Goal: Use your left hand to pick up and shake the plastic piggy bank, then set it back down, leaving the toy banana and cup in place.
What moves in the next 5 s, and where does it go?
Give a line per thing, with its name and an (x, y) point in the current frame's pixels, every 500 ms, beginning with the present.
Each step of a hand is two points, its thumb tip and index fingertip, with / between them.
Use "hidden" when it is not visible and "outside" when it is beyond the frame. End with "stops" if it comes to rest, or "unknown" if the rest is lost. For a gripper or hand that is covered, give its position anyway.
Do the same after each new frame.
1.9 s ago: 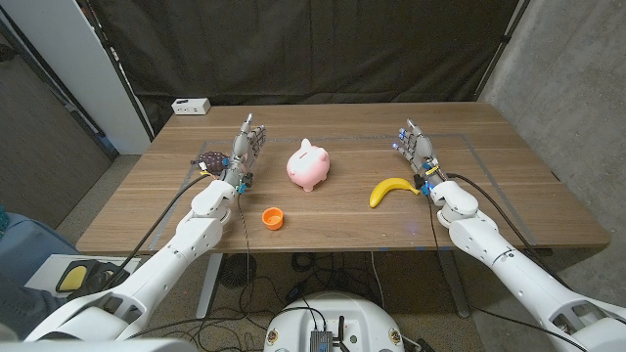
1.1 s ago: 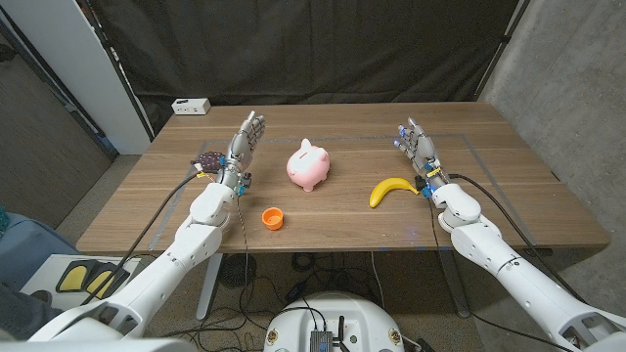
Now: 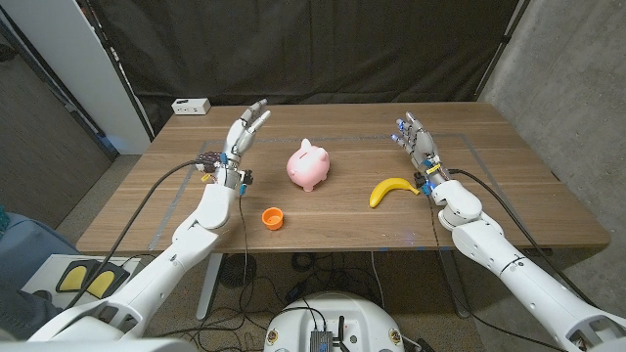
left robot hand: (269, 112)/(265, 101) (285, 120)/(278, 101) (301, 128)/(291, 102) (313, 138)/(303, 105) (320, 148)/(312, 112) (320, 157)/(317, 119) (320, 165)/(321, 126) (317, 173)/(325, 132) (313, 178)/(327, 137) (313, 181)/(327, 140) (316, 182)/(328, 146)
right robot hand: (408, 113)/(399, 121) (410, 116)/(401, 124) (412, 118)/(403, 127) (414, 120)/(406, 128) (417, 120)/(409, 129) (417, 120)/(410, 129) (418, 120)/(410, 129) (418, 120)/(410, 129) (417, 121)/(409, 129) stops

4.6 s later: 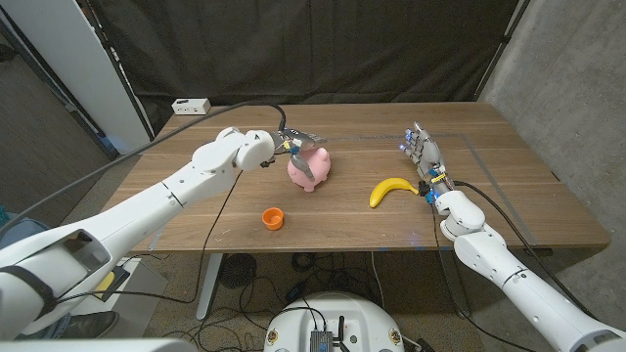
pink plastic piggy bank: (309, 166) (314, 168) (317, 169) (316, 170) (315, 167) (316, 154) (308, 145) (293, 140) (287, 132) (247, 104) (174, 97)
left robot hand: (313, 181)/(327, 141) (317, 183)/(329, 147) (320, 184)/(329, 146) (320, 184)/(330, 149) (319, 178)/(326, 144) (319, 165)/(325, 132) (312, 156)/(316, 121) (296, 153)/(297, 114) (291, 145)/(289, 105) (251, 116)/(235, 78) (176, 108)/(144, 91)

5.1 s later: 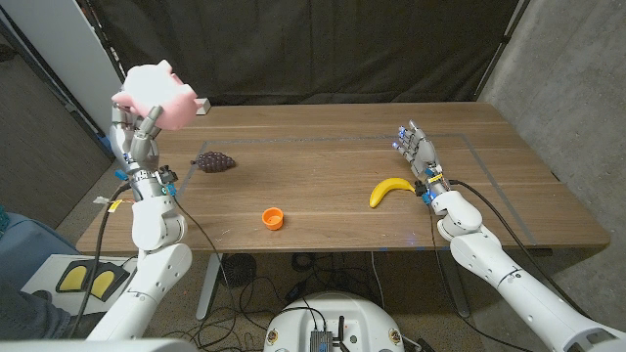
pink plastic piggy bank: (158, 97) (144, 116) (199, 91) (274, 83) (318, 115) (319, 128) (305, 111) (251, 94) (179, 92) (150, 113) (190, 94)
left robot hand: (159, 108)/(124, 96) (144, 125)/(112, 122) (203, 102)/(171, 82) (281, 101)/(261, 55) (320, 137)/(328, 90) (321, 150)/(335, 107) (310, 132)/(310, 84) (256, 111)/(238, 67) (183, 103)/(149, 72) (154, 120)/(116, 107) (195, 106)/(161, 79)
right robot hand: (411, 121)/(402, 129) (410, 121)/(400, 129) (414, 124)/(405, 132) (419, 126)/(410, 133) (422, 127)/(412, 134) (425, 128)/(413, 135) (424, 128)/(413, 135) (420, 126)/(410, 135) (415, 125)/(406, 134) stops

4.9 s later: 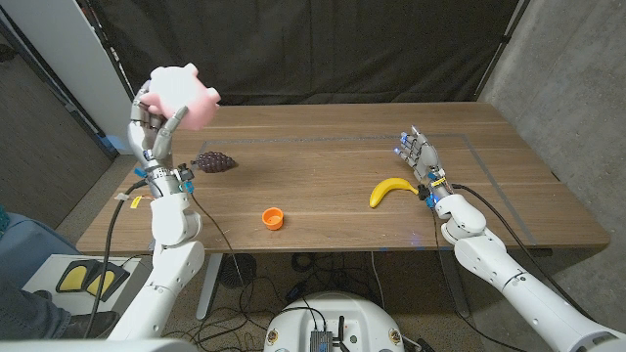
pink plastic piggy bank: (181, 97) (248, 80) (284, 107) (299, 128) (298, 129) (296, 134) (306, 144) (324, 141) (317, 148) stops
left robot hand: (186, 108)/(151, 83) (257, 95)/(230, 53) (291, 123)/(285, 82) (307, 144)/(313, 107) (305, 143)/(310, 108) (299, 138)/(301, 110) (283, 119)/(293, 110) (282, 122)/(291, 113) (290, 127)/(290, 115) (293, 129)/(288, 117) (289, 126)/(284, 118)

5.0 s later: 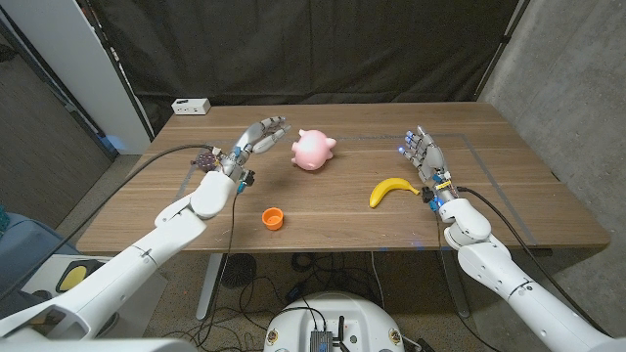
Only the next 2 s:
left robot hand: (290, 126)/(285, 118) (280, 121)/(277, 116) (262, 116)/(264, 123) (243, 114)/(248, 120) (234, 118)/(241, 122)

